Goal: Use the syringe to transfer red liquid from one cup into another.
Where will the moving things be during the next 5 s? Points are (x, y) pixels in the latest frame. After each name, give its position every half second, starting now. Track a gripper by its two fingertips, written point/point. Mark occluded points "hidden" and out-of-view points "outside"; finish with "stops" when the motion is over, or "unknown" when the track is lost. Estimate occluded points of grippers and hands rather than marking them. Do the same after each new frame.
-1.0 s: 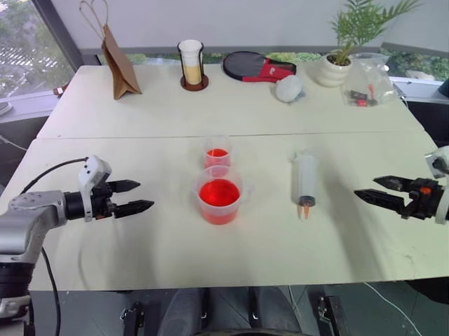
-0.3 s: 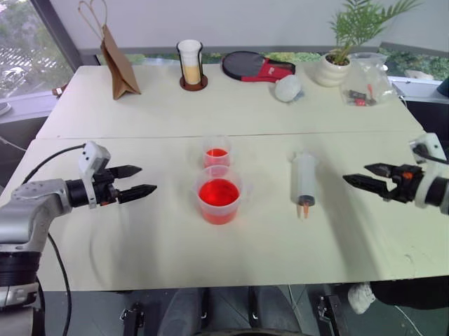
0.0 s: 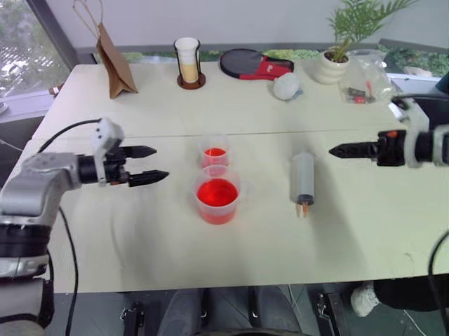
clear plastic syringe: (306, 179) (306, 179) (313, 178) (274, 153) (236, 128) (223, 144) (218, 148) (223, 145) (224, 145) (225, 141) (215, 141)
left gripper: (157, 150)/(170, 174) (177, 147)/(187, 174) (173, 155)/(187, 181) (171, 127)/(184, 152) (169, 99)/(181, 123) (196, 55)/(201, 93) (212, 72)/(216, 109) (230, 102)/(229, 107) (232, 99)/(231, 106) (231, 92)/(229, 99) (209, 78)/(211, 99)
right gripper: (328, 151)/(338, 149) (298, 169)/(323, 170) (298, 175)/(318, 171) (260, 155)/(278, 147) (221, 134)/(238, 122) (210, 150)/(225, 137) (205, 153)/(221, 140) (209, 151)/(224, 139) (209, 153)/(225, 140) (211, 156)/(227, 144) (201, 158)/(218, 144)

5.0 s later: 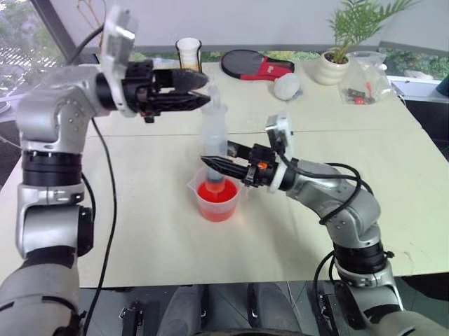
clear plastic syringe: (215, 141) (239, 102) (232, 64) (216, 87) (213, 95) (213, 98) (212, 102) (215, 103) (228, 77) (273, 92) (318, 155)
left gripper: (209, 78)/(211, 99) (177, 102)/(182, 113) (175, 83)/(184, 94) (186, 12)/(196, 29) (208, 29)/(213, 50) (212, 47)/(212, 54) (210, 55)/(210, 62) (211, 59)/(212, 66) (194, 69)/(203, 82) (166, 111)/(174, 127) (173, 143)/(181, 165)
right gripper: (201, 158)/(218, 144) (219, 120)/(239, 111) (216, 73)/(234, 66) (203, 97)/(219, 87) (201, 108)/(217, 97) (202, 110)/(217, 99) (200, 111)/(216, 99) (203, 107)/(218, 96) (214, 80)/(232, 72) (259, 91)/(275, 86) (306, 148)/(321, 149)

